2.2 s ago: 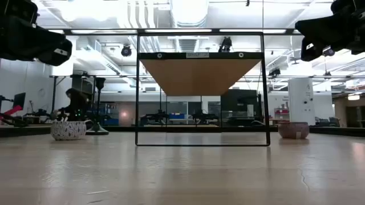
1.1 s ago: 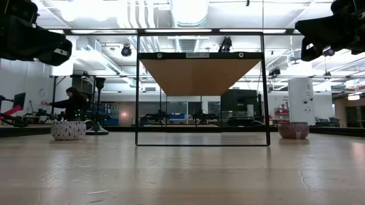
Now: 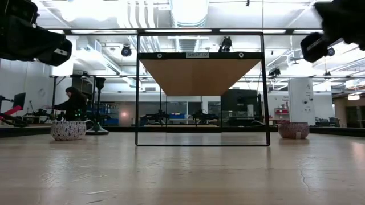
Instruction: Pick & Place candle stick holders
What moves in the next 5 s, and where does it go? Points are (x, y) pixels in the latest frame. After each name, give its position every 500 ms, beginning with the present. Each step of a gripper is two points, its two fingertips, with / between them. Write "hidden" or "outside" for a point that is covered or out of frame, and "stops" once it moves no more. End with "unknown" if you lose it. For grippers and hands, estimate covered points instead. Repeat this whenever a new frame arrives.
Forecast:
robot's right gripper: (319, 4)/(319, 4) outside outside/(309, 13) outside outside outside outside outside outside outside outside

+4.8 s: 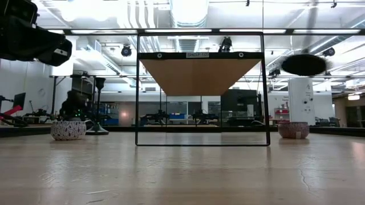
black candlestick holder: (307, 46) (285, 32) (265, 33) (246, 34) (233, 34) stops

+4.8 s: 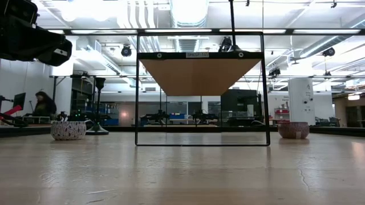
robot's left gripper: (59, 47)/(58, 47) (59, 47)/(58, 47) (59, 47)/(58, 47) (59, 47)/(58, 47) (59, 47)/(58, 47) (59, 47)/(58, 47) (59, 47)/(58, 47) (59, 47)/(58, 47) (59, 47)/(58, 47) (59, 47)/(58, 47) (67, 6)/(67, 6)

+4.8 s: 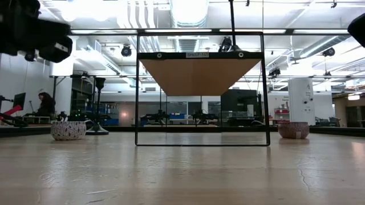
tall black candlestick holder: hidden hidden hidden hidden hidden (335, 63) (312, 55) (274, 42) (266, 36) (275, 31) (239, 22)
robot's left gripper: (66, 33)/(65, 32) outside outside outside outside outside outside outside outside outside outside

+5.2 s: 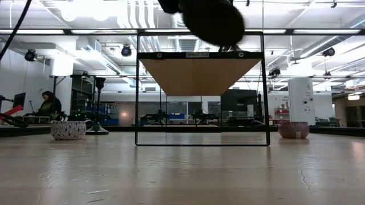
tall black candlestick holder: (212, 17) (206, 14) (198, 12) (186, 23) (184, 30) (187, 31) stops
robot's left gripper: outside outside outside outside (185, 0)/outside (190, 5)/(190, 5) (192, 7)/(193, 6) (194, 9)/(195, 7) (195, 17)/(196, 15) (193, 22)/(196, 17) (178, 16)/(180, 11)

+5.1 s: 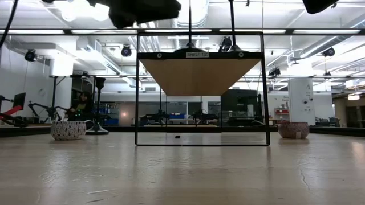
robot's left gripper: (171, 12)/(173, 6) (128, 38)/(132, 35) (99, 76)/(106, 75) (86, 95)/(99, 94) (90, 96)/(103, 97) (96, 97)/(102, 98) (99, 97)/(99, 97) (97, 103)/(97, 103) (87, 105)/(98, 107) (92, 104)/(104, 104) (97, 102)/(102, 103)

